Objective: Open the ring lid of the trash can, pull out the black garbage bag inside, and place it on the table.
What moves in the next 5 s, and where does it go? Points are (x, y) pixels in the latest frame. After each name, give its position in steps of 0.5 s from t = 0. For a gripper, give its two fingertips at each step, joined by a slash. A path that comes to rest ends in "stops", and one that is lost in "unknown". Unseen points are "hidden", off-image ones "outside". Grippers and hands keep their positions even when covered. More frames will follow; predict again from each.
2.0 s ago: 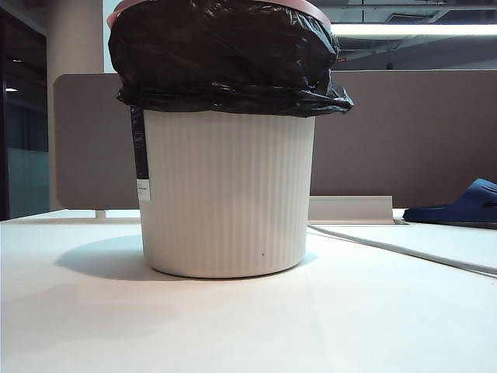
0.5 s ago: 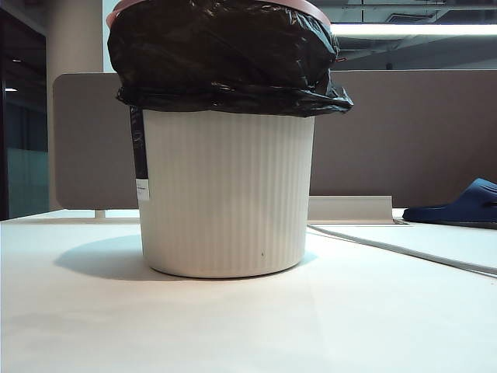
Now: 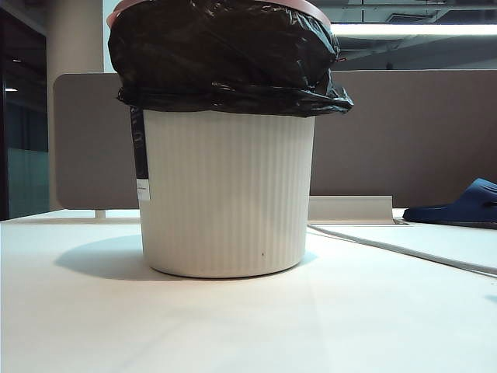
pink ring lid: (221, 17) (221, 17) (221, 17) (221, 17) (221, 17) (221, 17) (221, 17) (221, 16) (222, 14) (225, 9) (229, 5)
left gripper: outside outside (101, 10)/(97, 0) (101, 9)/(97, 0) (101, 14)/(97, 0) (99, 17)/(96, 0) (106, 37)/(102, 0) (111, 28)/(106, 0) (115, 20)/(110, 0) (123, 7)/(117, 0) (126, 0)/(121, 0)

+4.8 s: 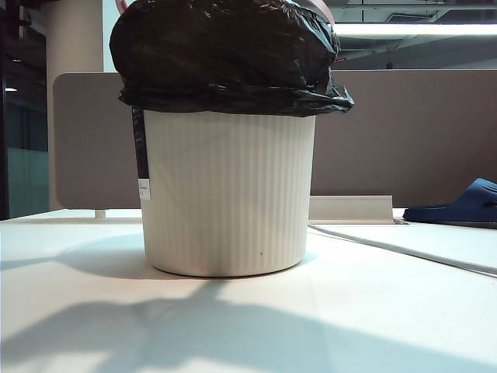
pink ring lid: (227, 6) (237, 3) (331, 8) (333, 9) (334, 9) (335, 10) (337, 11) (337, 12) (337, 12) (339, 13) (345, 15)

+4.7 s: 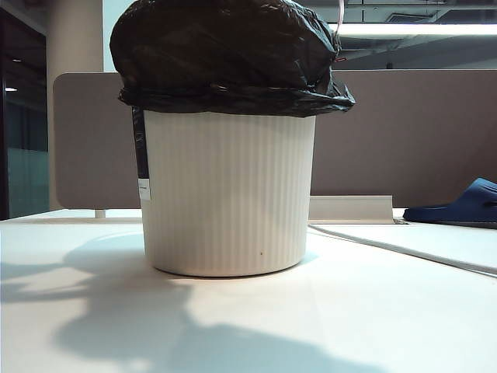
pink ring lid: (341, 13) (347, 15) (353, 17) (357, 19) (365, 21) (370, 23) stops

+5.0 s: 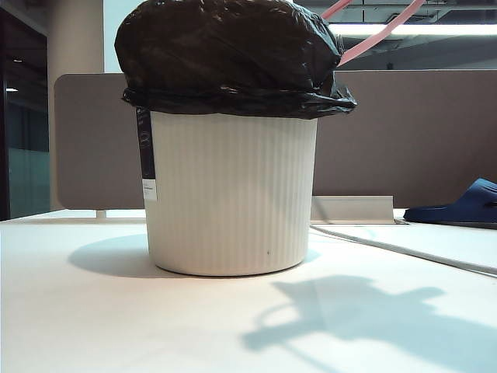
right gripper: outside outside (362, 39)/(345, 16) (339, 85)/(324, 59) (337, 107)/(315, 72) (340, 113)/(314, 74) (343, 120)/(312, 75) (337, 122)/(312, 78) (329, 127)/(311, 85) (320, 119)/(309, 82) (318, 112)/(317, 90)

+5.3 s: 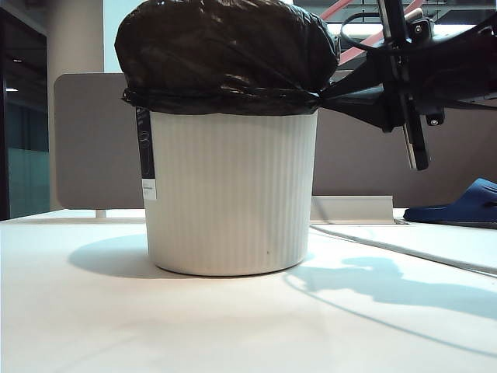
pink ring lid: (370, 23) (370, 23) (370, 23) (370, 23) (370, 23) (371, 23) (374, 22) (380, 21) stops
black garbage bag: (228, 58) (224, 50) (219, 40) (208, 30) (191, 26) (160, 25) (136, 26) (123, 28) (119, 30) stops
left gripper: outside outside outside outside outside outside outside outside (22, 75)/(8, 0) (72, 77)/(67, 8) (114, 69)/(111, 14)
right gripper: (318, 103)/(318, 96) (312, 94)/(312, 87) (312, 55)/(311, 46) (307, 11)/(307, 9) (307, 0)/(307, 0) outside outside outside outside outside outside

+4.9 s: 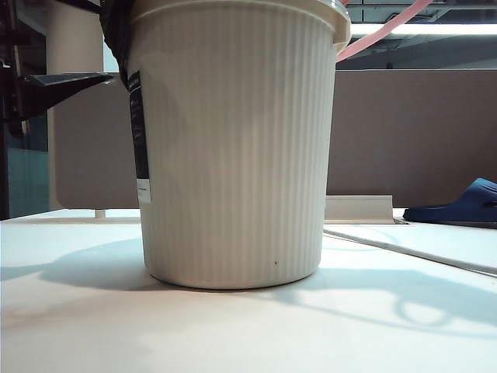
pink ring lid: (381, 21) (382, 21) (384, 21) (384, 21) (384, 21) (384, 21) (384, 21) (392, 22) stops
black garbage bag: (118, 31) (119, 32) (120, 31) (119, 30) (119, 30) (119, 30) (120, 30) (129, 30) stops
white ribbed trash can: (233, 139) (234, 139) (235, 139) (235, 139) (235, 139) (235, 139) (235, 139) (245, 138) stops
left gripper: (114, 77)/(111, 14) (112, 43)/(111, 14) (111, 12)/(110, 9) (111, 14)/(108, 0) (110, 44)/(104, 0) (119, 53)/(114, 2) (122, 47)/(118, 8) (122, 34)/(118, 18) (119, 28)/(117, 20) (116, 26)/(115, 17) (112, 26)/(112, 4)

